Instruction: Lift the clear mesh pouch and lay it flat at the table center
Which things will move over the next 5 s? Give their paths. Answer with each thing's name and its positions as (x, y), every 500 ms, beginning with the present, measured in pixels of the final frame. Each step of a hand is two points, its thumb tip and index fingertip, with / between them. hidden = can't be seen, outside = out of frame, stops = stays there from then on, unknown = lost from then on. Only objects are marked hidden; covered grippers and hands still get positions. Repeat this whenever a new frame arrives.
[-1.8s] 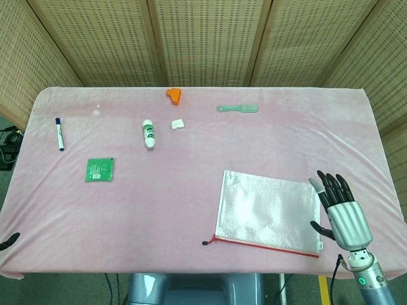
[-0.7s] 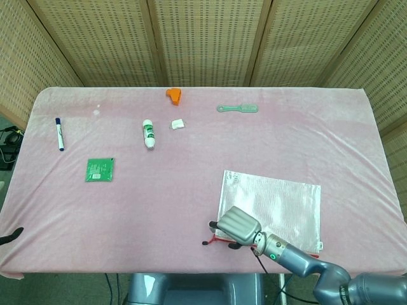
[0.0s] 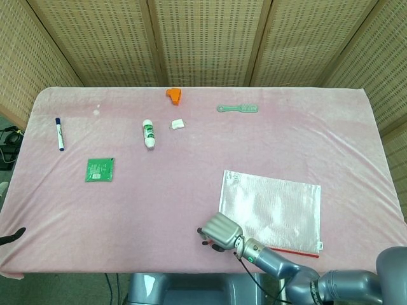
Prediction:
clear mesh pouch with red zipper: (270, 213) (270, 213) (270, 213) (269, 213) (257, 210) (241, 206) (226, 203) (220, 203) stops
left robot hand: (25, 228)/(8, 182) (25, 228)/(8, 182) (25, 229)/(8, 182) (25, 229)/(8, 183) (25, 228)/(8, 182) (32, 222)/(16, 175) (58, 203)/(48, 156) (107, 185)/(110, 147) (156, 194)/(164, 164) (177, 199)/(183, 174) (184, 191)/(186, 182)
right robot hand: (212, 245)/(204, 239) (213, 244)/(207, 238) (212, 243)/(209, 240) (207, 244)/(205, 242) (201, 232)/(200, 228) (193, 213)/(193, 209) (185, 199)/(185, 195) (185, 197)/(185, 193) (188, 192)/(188, 188) stops

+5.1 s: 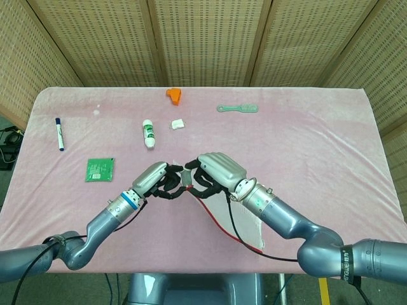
clear mesh pouch with red zipper: (222, 201) (223, 192) (216, 181) (204, 166) (192, 155) (184, 153) (181, 152) (178, 152) (176, 151) (181, 152) (189, 176)
left robot hand: (185, 188)/(186, 184) (184, 177)/(185, 173) (181, 175)/(182, 171) (179, 171)/(180, 167) (177, 167)/(179, 164) (177, 163)/(178, 159) (173, 158)/(173, 154) (156, 146)/(156, 142) (139, 137)/(139, 133) (131, 138)/(130, 132) (117, 149)/(110, 122)
right robot hand: (190, 189)/(189, 185) (202, 194)/(202, 191) (205, 197)/(205, 193) (206, 195)/(206, 191) (208, 192)/(208, 188) (211, 191)/(211, 187) (216, 190)/(216, 186) (230, 187)/(230, 183) (246, 184)/(246, 180) (262, 182)/(262, 178) (278, 182)/(273, 162)

